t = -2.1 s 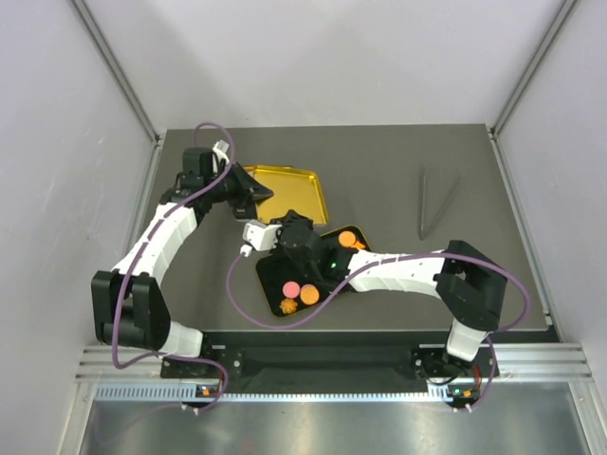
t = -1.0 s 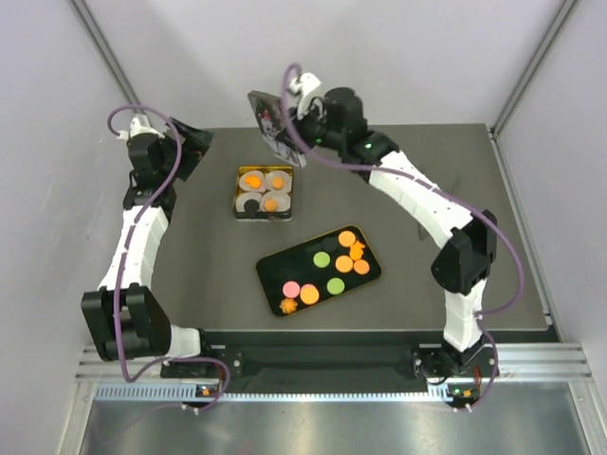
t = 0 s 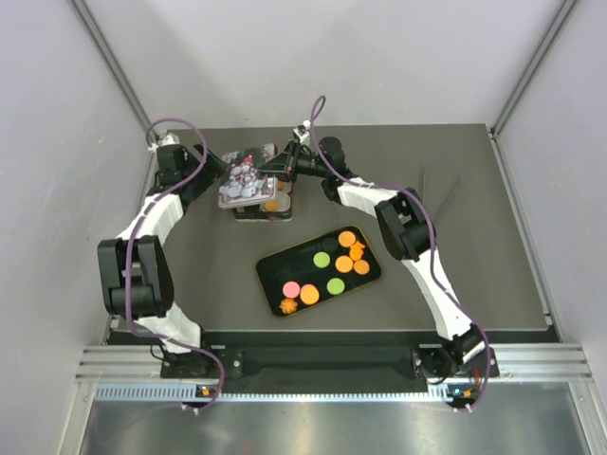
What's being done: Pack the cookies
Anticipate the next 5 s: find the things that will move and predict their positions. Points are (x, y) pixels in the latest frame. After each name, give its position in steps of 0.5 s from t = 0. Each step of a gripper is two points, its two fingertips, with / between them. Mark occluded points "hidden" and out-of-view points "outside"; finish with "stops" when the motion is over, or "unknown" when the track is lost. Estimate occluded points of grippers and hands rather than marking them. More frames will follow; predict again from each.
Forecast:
snowman tin lid with gold inside: (248, 176) (251, 183) (258, 185) (263, 187) (268, 187) (271, 187) (274, 186) stops
square gold cookie tin: (264, 192) (264, 192) (266, 191) (267, 191) (271, 192) (273, 191) (275, 191) stops
robot's left gripper: (207, 184)/(226, 165) (217, 192)/(235, 174) (226, 193)/(244, 177) (232, 196)/(252, 181) (235, 194)/(256, 181) (238, 191)/(260, 179) (240, 188)/(263, 178) (245, 184)/(270, 177) (248, 183)/(272, 177) (250, 186)/(274, 179) (251, 187)/(275, 181)
robot's right gripper: (258, 170)/(258, 172) (261, 177)/(261, 179) (269, 178)/(269, 180) (275, 181)/(276, 183) (288, 182)/(288, 186) (301, 182)/(302, 188) (307, 183)/(310, 191) (301, 179)/(308, 188) (298, 184)/(308, 192) stops

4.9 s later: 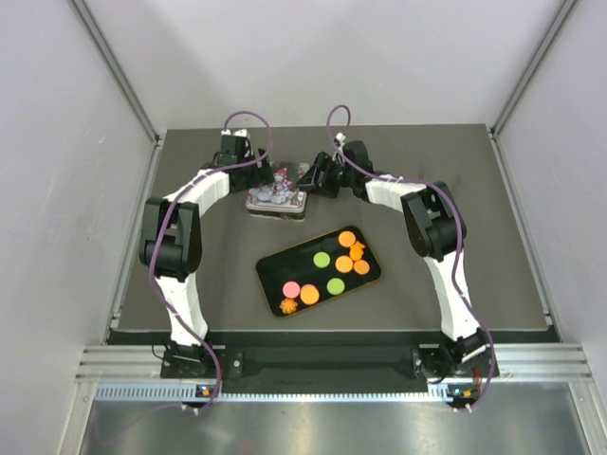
robot's left gripper: (250, 187)/(274, 180) (251, 187)/(276, 181) (253, 190)/(278, 185) (254, 191)/(279, 185) (255, 188)/(279, 181) (249, 189)/(273, 181) (238, 207)/(264, 196) (248, 225)/(273, 213) (261, 228)/(284, 214) (268, 220)/(289, 205) (268, 216)/(290, 201)
robot's right gripper: (296, 185)/(309, 192) (296, 185)/(309, 190) (294, 186)/(311, 190) (295, 186)/(312, 190) (295, 187)/(314, 191) (295, 188)/(313, 192) (296, 187)/(316, 191) (306, 171)/(327, 173) (295, 147)/(313, 146) (287, 163)/(303, 162) (290, 176)/(304, 175)

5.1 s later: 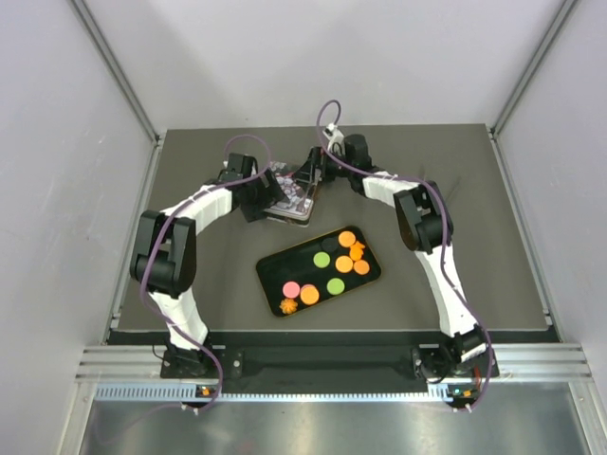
robot's right gripper: (291, 178)/(305, 177) (298, 185)/(312, 186) (305, 187)/(314, 190) (312, 181)/(327, 188) (325, 188)/(343, 195) (326, 194)/(333, 197) (325, 194)/(335, 199) (323, 194)/(330, 197) (324, 194)/(329, 197) (324, 194)/(329, 196) (322, 193)/(336, 200)

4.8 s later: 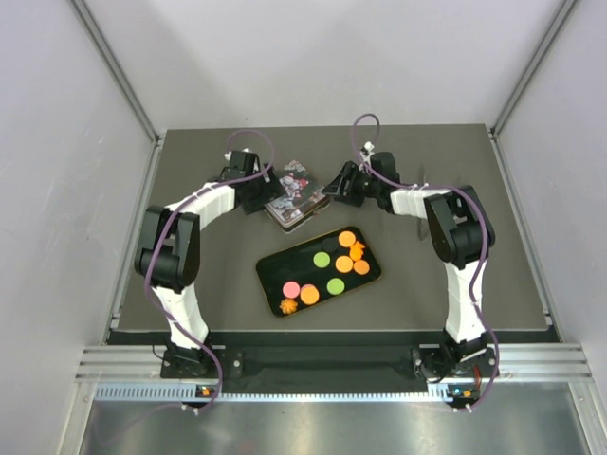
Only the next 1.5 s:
robot's left gripper: (264, 207)/(287, 195) (261, 196)/(285, 184) (243, 183)/(270, 173) (232, 198)/(261, 192)
robot's right gripper: (323, 193)/(334, 199) (322, 177)/(340, 184) (343, 168)/(368, 172) (376, 176)/(406, 181)

